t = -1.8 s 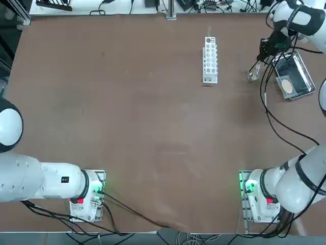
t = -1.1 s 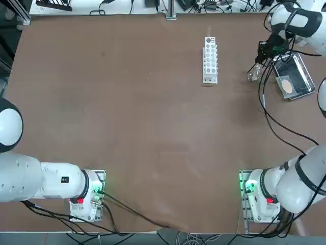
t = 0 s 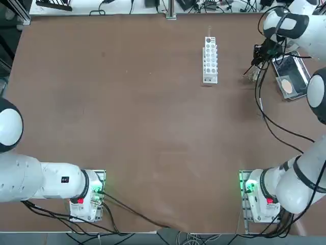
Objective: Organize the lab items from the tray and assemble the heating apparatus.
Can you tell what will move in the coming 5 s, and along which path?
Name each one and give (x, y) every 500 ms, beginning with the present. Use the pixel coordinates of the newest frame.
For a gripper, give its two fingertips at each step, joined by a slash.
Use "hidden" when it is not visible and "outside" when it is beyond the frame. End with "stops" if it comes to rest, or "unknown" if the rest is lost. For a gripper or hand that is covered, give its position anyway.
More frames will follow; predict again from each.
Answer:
right gripper: (253, 64)/(256, 66) (252, 65)/(255, 66) (252, 65)/(256, 66) (251, 64)/(258, 66) (253, 60)/(265, 63) (265, 53)/(279, 56) (280, 50)/(294, 51) (292, 62)/(305, 60) (291, 76)/(304, 72) (287, 84)/(299, 78) (285, 87)/(296, 83)

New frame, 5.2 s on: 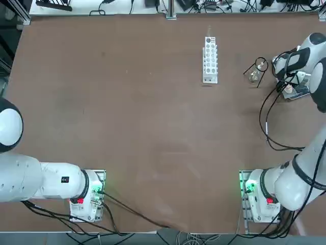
square wire gauze with white center: (287, 86) (287, 86) (287, 86) (287, 86) (287, 86) (287, 86) hidden hidden hidden hidden (316, 48)
right gripper: (283, 89)/(294, 86) (283, 89)/(293, 86) (283, 89)/(293, 86) (283, 89)/(292, 86) (284, 88)/(290, 86) (286, 87)/(288, 87) (287, 83)/(290, 82) (290, 77)/(292, 76) (296, 67)/(299, 66) (306, 53)/(308, 53) (306, 42)/(309, 42)

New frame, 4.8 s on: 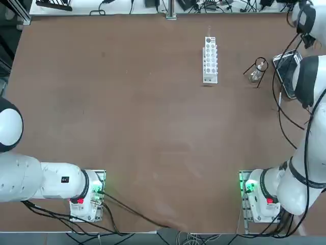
square wire gauze with white center: (316, 48) hidden hidden hidden (267, 40) (264, 45) (263, 52) (262, 57) (262, 60) (263, 62) (264, 63)
right gripper: (311, 45)/(313, 44) (302, 39)/(304, 39) (292, 33)/(295, 33) (275, 30)/(277, 31) (264, 35)/(264, 38) (262, 43)/(261, 45) (262, 51)/(261, 53) (261, 57)/(260, 60) (261, 61)/(261, 63) (262, 63)/(262, 64) (263, 63)/(263, 65)

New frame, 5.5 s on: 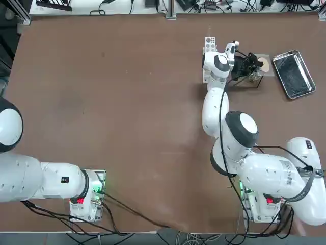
right gripper: (263, 63)/(263, 65) (264, 61)/(258, 68) (264, 58)/(254, 71) (262, 57)/(252, 70) (261, 54)/(250, 68) (266, 45)/(251, 57) (274, 35)/(256, 45) (282, 29)/(264, 31) (290, 23)/(273, 22) (295, 18)/(279, 18) (297, 15)/(281, 17)

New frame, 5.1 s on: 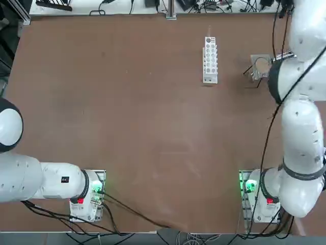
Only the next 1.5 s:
right gripper: (298, 14)/(281, 17) (303, 13)/(286, 11) (306, 11)/(286, 11) (308, 13)/(286, 14)

